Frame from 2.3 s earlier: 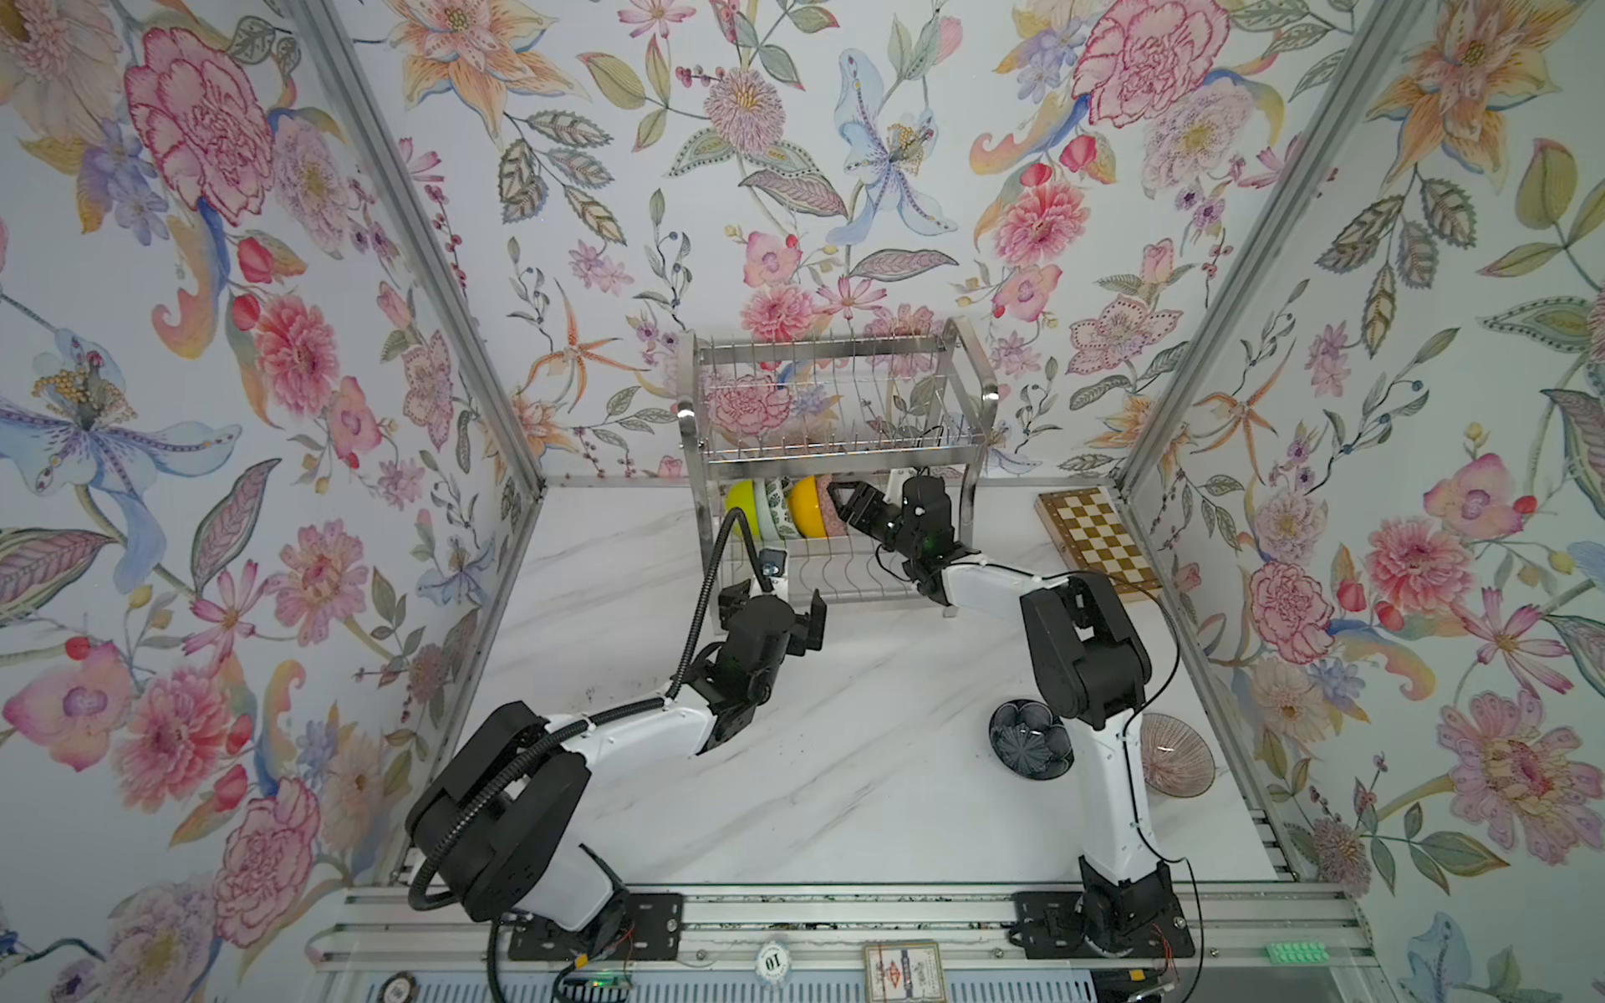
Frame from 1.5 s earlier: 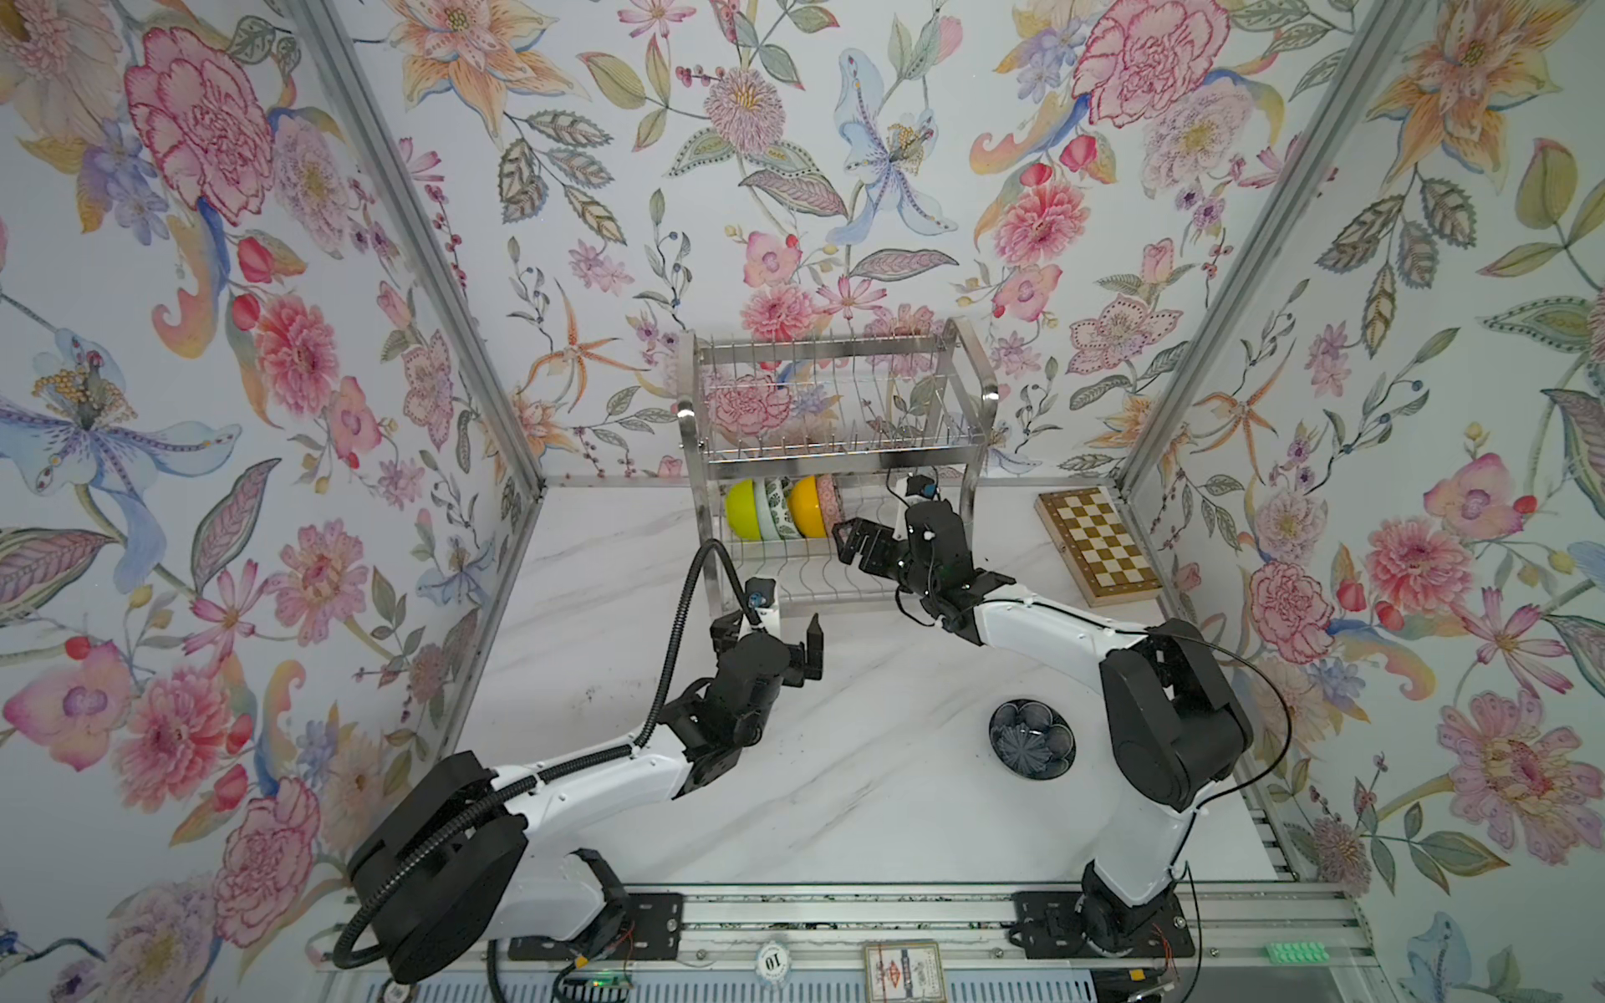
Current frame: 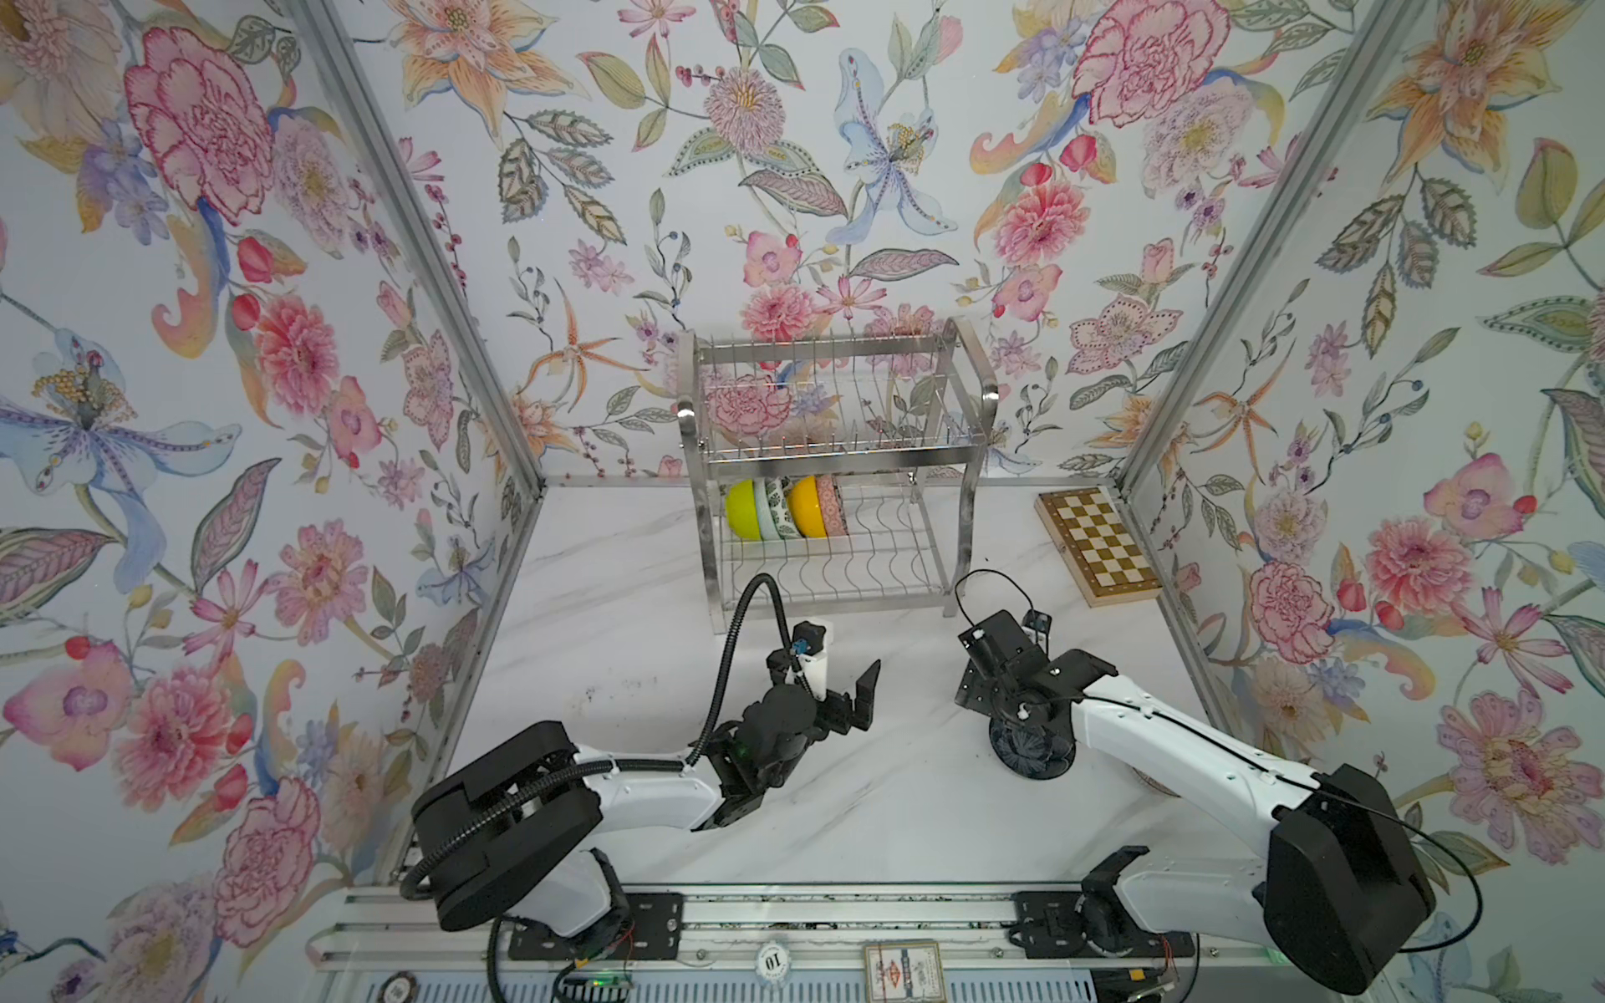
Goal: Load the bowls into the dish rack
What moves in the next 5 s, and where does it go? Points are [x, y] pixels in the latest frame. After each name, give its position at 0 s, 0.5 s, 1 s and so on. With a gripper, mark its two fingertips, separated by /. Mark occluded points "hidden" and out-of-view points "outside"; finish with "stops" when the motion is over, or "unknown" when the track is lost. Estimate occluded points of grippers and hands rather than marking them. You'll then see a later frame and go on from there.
dark blue patterned bowl: [1031, 737] [1030, 732] [1029, 727] [998, 691] [944, 656] [911, 647] [901, 642] [898, 639] [897, 639] [889, 632] [869, 611]
robot's left gripper: [817, 643]/[879, 665] [819, 644]/[881, 667] [820, 646]/[882, 669] [810, 636]/[875, 659] [767, 650]/[831, 666] [755, 655]/[819, 665] [753, 655]/[816, 665] [778, 647]/[840, 660] [815, 646]/[875, 660] stops
robot's right gripper: [972, 688]/[1026, 709] [979, 714]/[1009, 727] [994, 715]/[1006, 720] [970, 659]/[973, 660] [894, 652]/[897, 652] [867, 643]/[875, 644] [852, 643]/[875, 645] [882, 600]/[943, 612] [912, 634]/[955, 645] [920, 648]/[924, 649] [906, 616]/[909, 617]

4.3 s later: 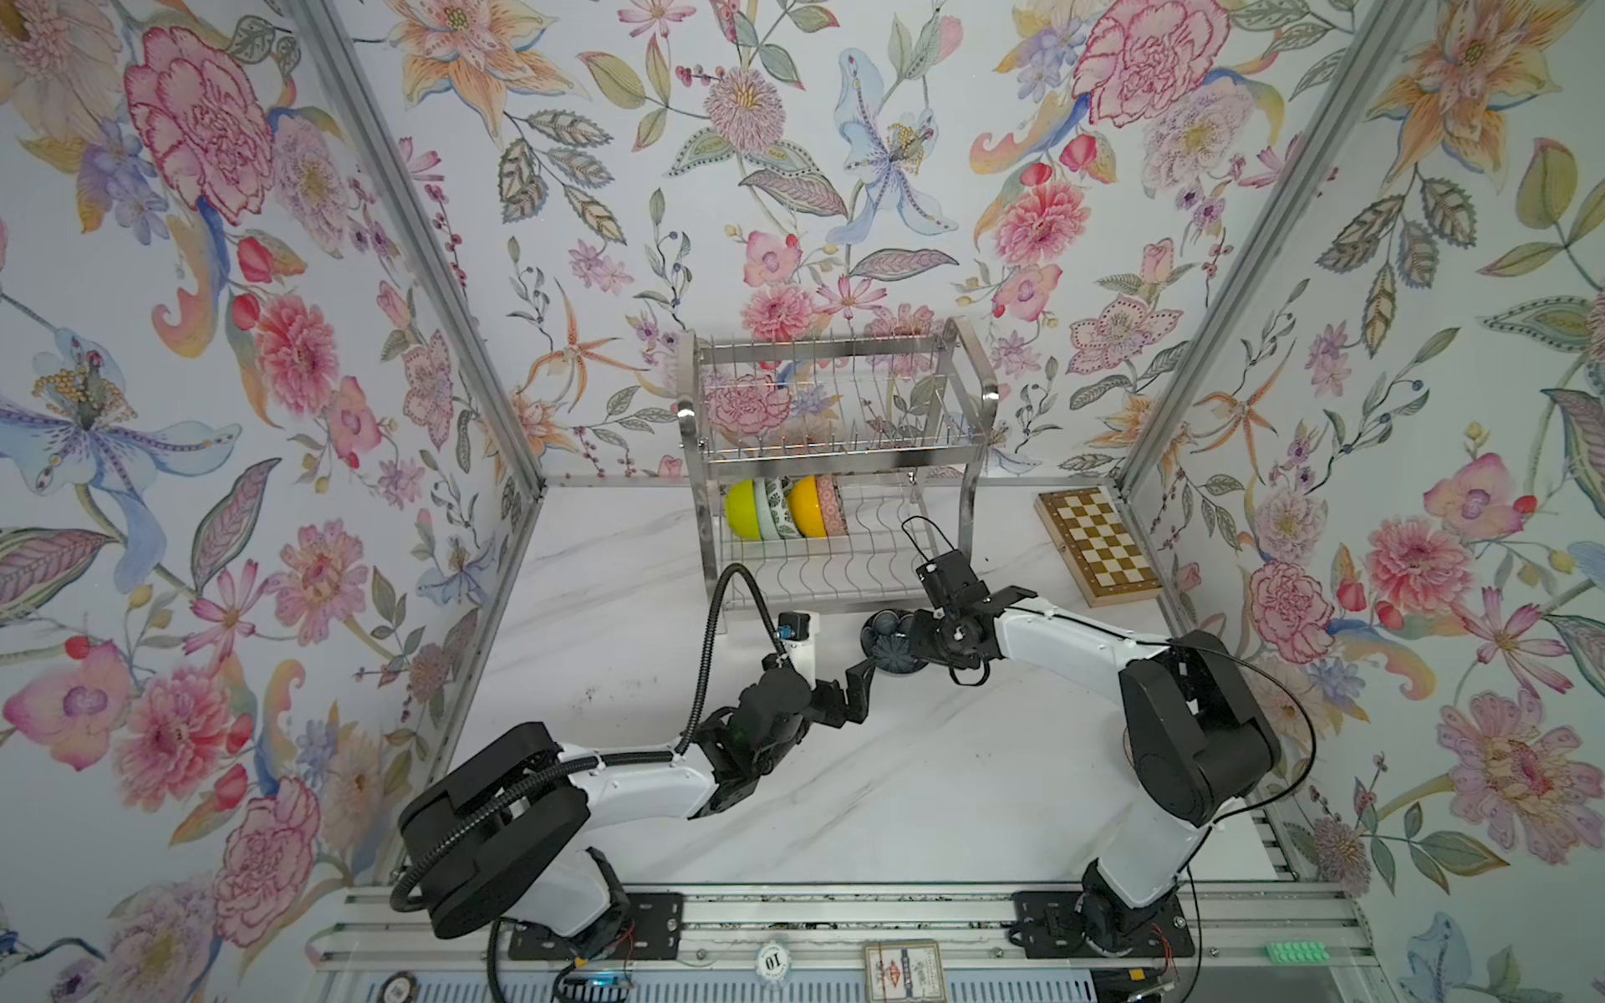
dark blue patterned bowl: [895, 639] [876, 618] [857, 605] [843, 607] [828, 612] [795, 596] [796, 594] [814, 606] stops
robot's left gripper: [813, 650]/[872, 662] [811, 653]/[870, 663] [799, 631]/[843, 628] [795, 615]/[821, 608] [806, 612]/[809, 611] [761, 600]/[766, 598] [745, 577]/[752, 576] [777, 600]/[784, 601] stops
robot's right gripper: [915, 646]/[935, 651] [921, 640]/[923, 640] [885, 598]/[888, 598] [873, 598]/[876, 598] [851, 597]/[864, 595] [831, 587]/[889, 581] [920, 533]/[949, 576] [905, 537]/[900, 595] [865, 554]/[854, 603] [832, 564]/[828, 581] [820, 574]/[819, 579]

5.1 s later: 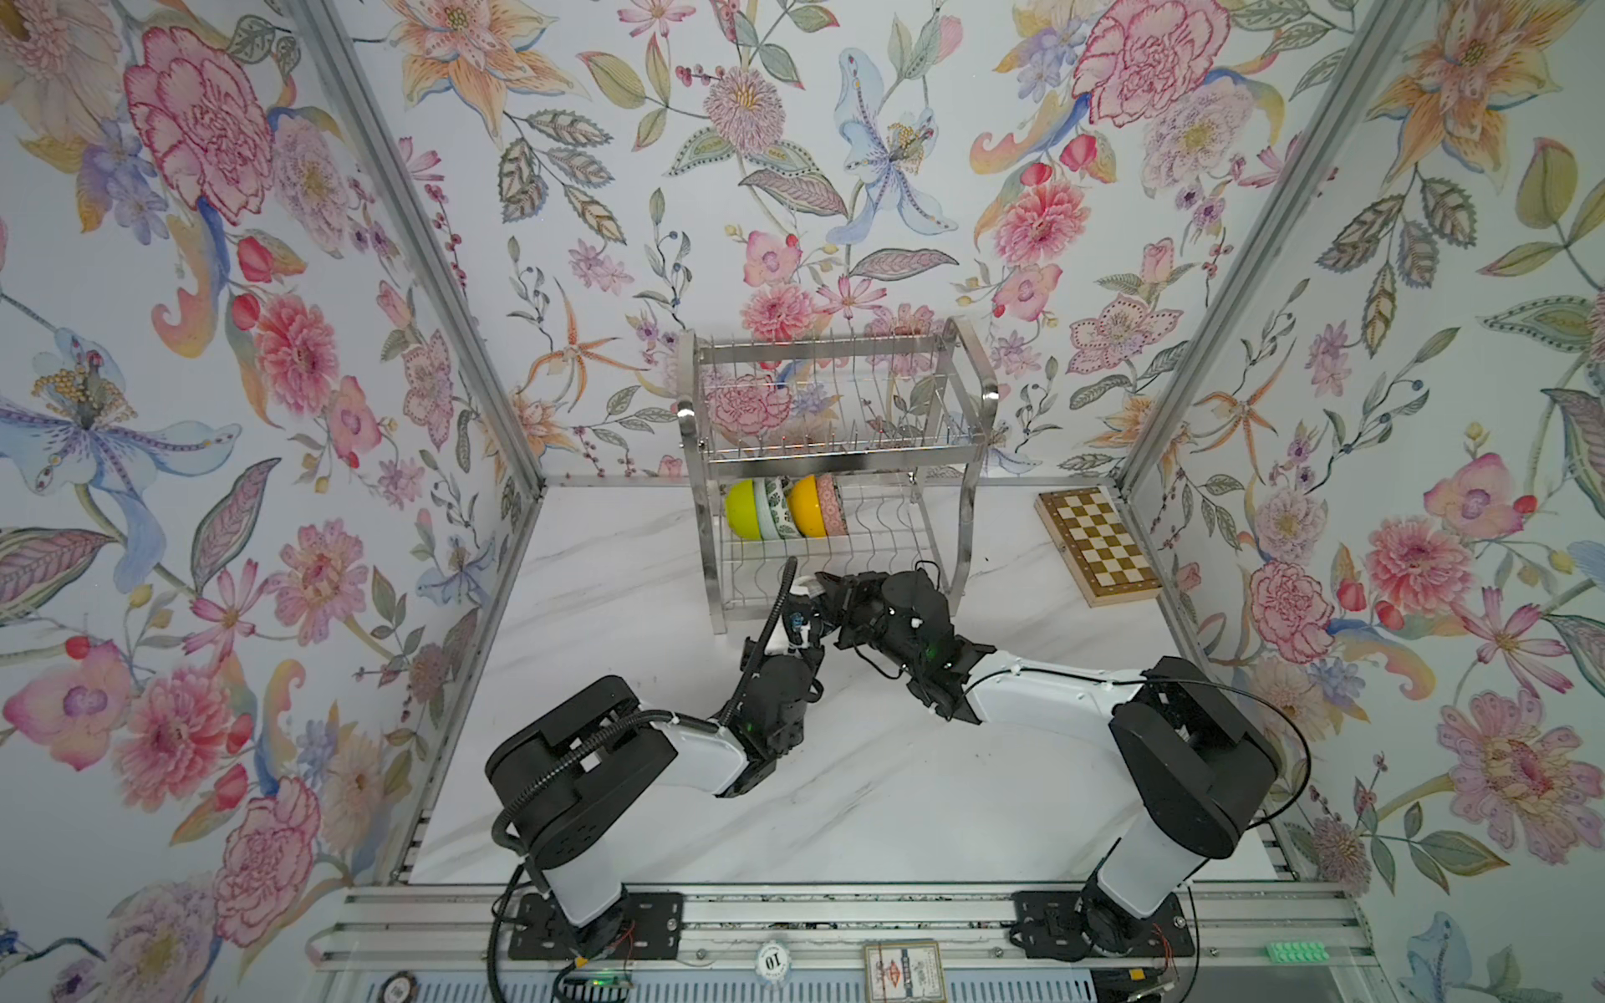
dark blue patterned bowl: [818, 604] [820, 594] [851, 623] [870, 581] [866, 537] [868, 516] [862, 508] stops
robot's left gripper: [782, 603]/[789, 603] [763, 599]/[807, 604] [748, 601]/[818, 611] [754, 589]/[821, 597] [770, 566]/[834, 576] [770, 556]/[827, 581] [771, 534]/[824, 563] [786, 539]/[838, 570] stops
robot's right gripper: [819, 574]/[818, 579] [825, 566]/[824, 571] [859, 600]/[859, 604] [871, 562]/[872, 564] [849, 528]/[852, 528] [852, 505]/[855, 505] [844, 499]/[847, 500] [848, 477]/[850, 478] [837, 479]/[839, 479] stops

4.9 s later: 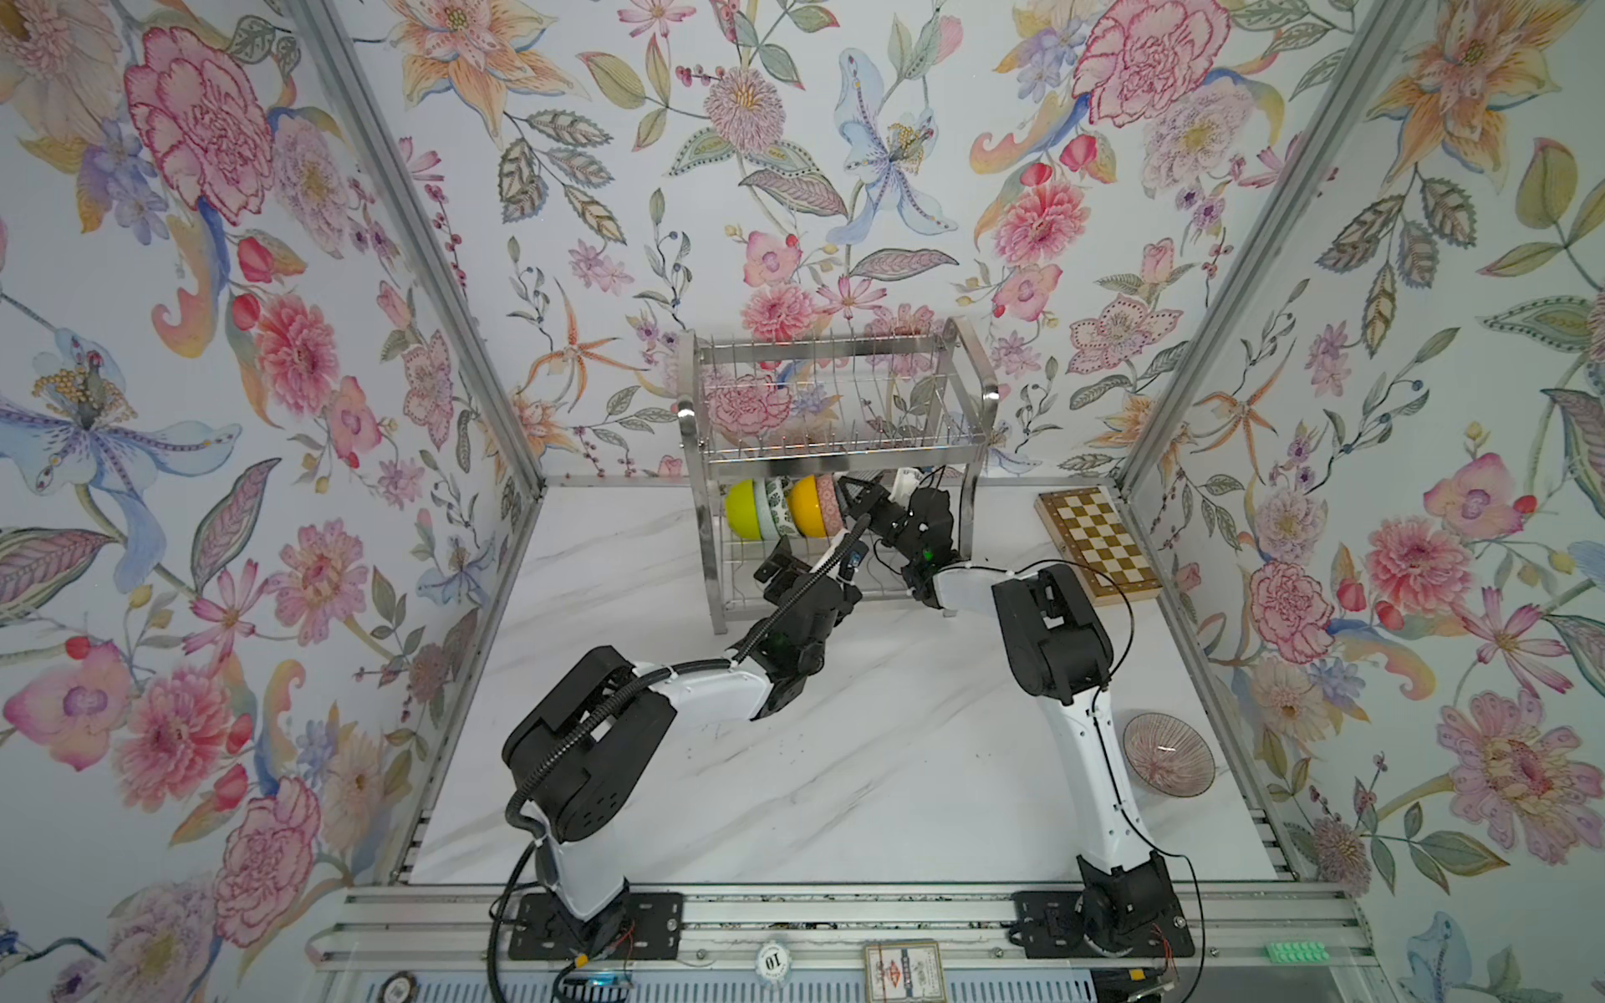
robot's left gripper: [786, 539]/[839, 570] [786, 539]/[839, 570] [786, 539]/[839, 570] [786, 539]/[839, 570] [786, 539]/[839, 570] [786, 537]/[839, 568] [759, 540]/[821, 562] [725, 579]/[794, 588] [734, 606]/[801, 612] [811, 611]/[876, 629] [888, 613]/[951, 642]
robot's right gripper: [840, 479]/[842, 481] [837, 487]/[839, 489] [839, 490]/[842, 491] [839, 493]/[848, 496] [842, 491]/[858, 496] [843, 488]/[866, 494] [846, 500]/[876, 506] [839, 523]/[887, 526] [874, 579]/[933, 583] [1027, 624]/[1089, 659] [1117, 676]/[1164, 727]

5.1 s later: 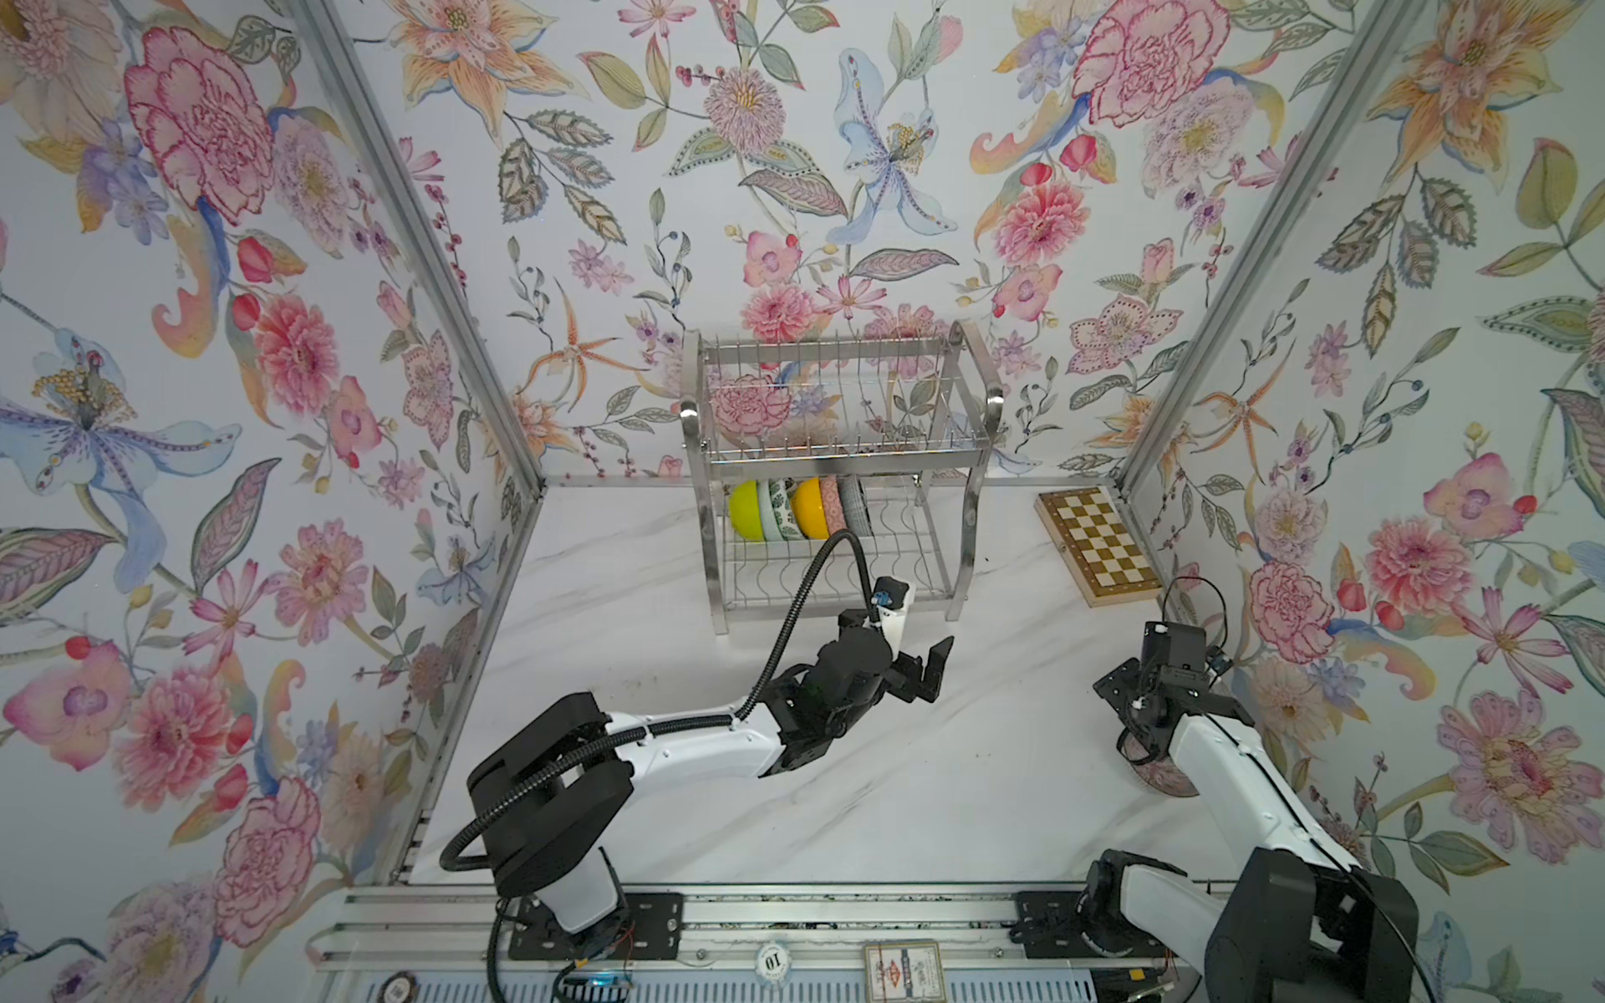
pink striped bowl: [1166, 752] [1164, 742] [1047, 688] [919, 657] [881, 654] [880, 652] [880, 652] [876, 643] [871, 630] [865, 617] [848, 597]
robot's left gripper: [889, 613]/[952, 642] [889, 613]/[953, 643] [837, 605]/[901, 628] [716, 622]/[780, 622] [712, 634]/[774, 631] [722, 621]/[784, 617] [761, 633]/[819, 627] [778, 639]/[835, 632] [794, 639]/[851, 634] [805, 611]/[861, 608] [808, 598]/[848, 594]
robot's right gripper: [1115, 688]/[1151, 729] [1119, 706]/[1127, 715] [1009, 666]/[1013, 668] [872, 652]/[874, 652] [838, 672]/[852, 669] [838, 638]/[898, 628] [894, 644]/[942, 645] [899, 663]/[908, 663] [909, 639]/[914, 638] [894, 606]/[899, 605] [878, 582]/[883, 581]

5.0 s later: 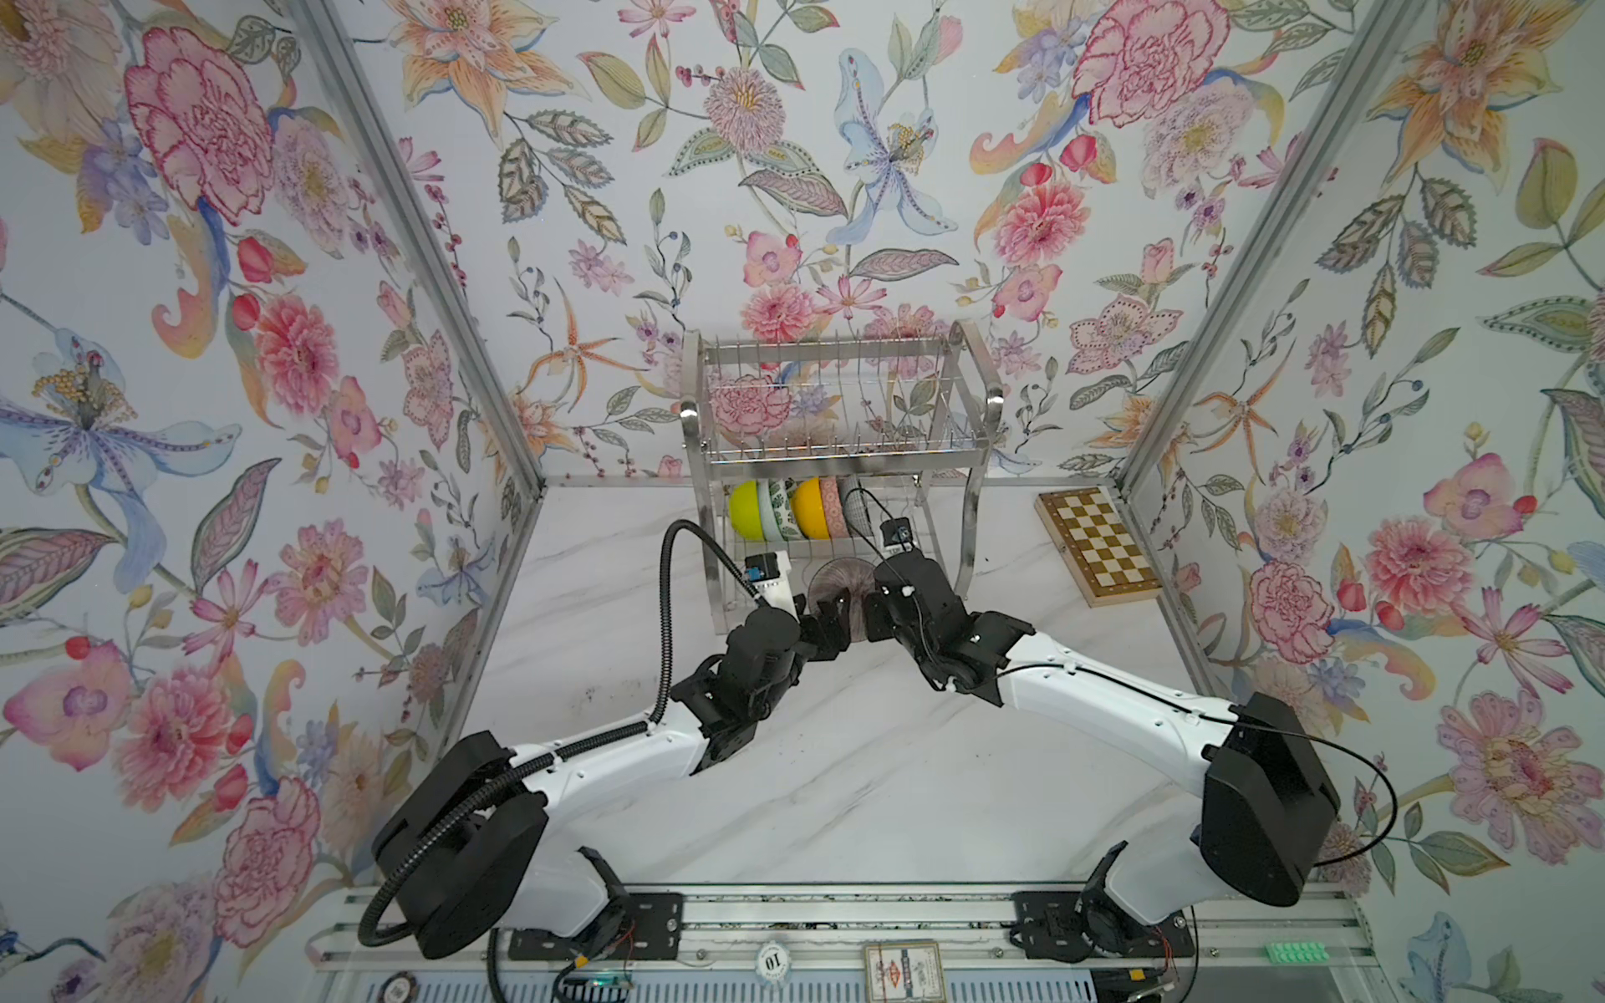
pink striped bowl: [848, 597] [840, 574] [840, 579] [818, 587] [793, 564] [825, 569] [831, 568] [836, 573] [858, 578] [880, 582] [1048, 589]
robot's left gripper: [807, 598]/[849, 593] [818, 587]/[840, 584] [817, 580]/[823, 579] [790, 586]/[796, 584] [754, 568]/[761, 567] [786, 568]/[793, 568] [805, 565]/[812, 566] [806, 571]/[814, 571] [812, 581]/[844, 585] [802, 576]/[870, 587] [820, 566]/[887, 578]
robot's right gripper: [878, 583]/[883, 582] [870, 558]/[875, 558] [857, 559]/[876, 557] [838, 553]/[892, 556] [884, 522]/[915, 558] [876, 517]/[881, 562] [845, 531]/[844, 560] [836, 542]/[835, 547] [849, 563]/[849, 567] [886, 553]/[886, 557] [1044, 550]/[1045, 554]

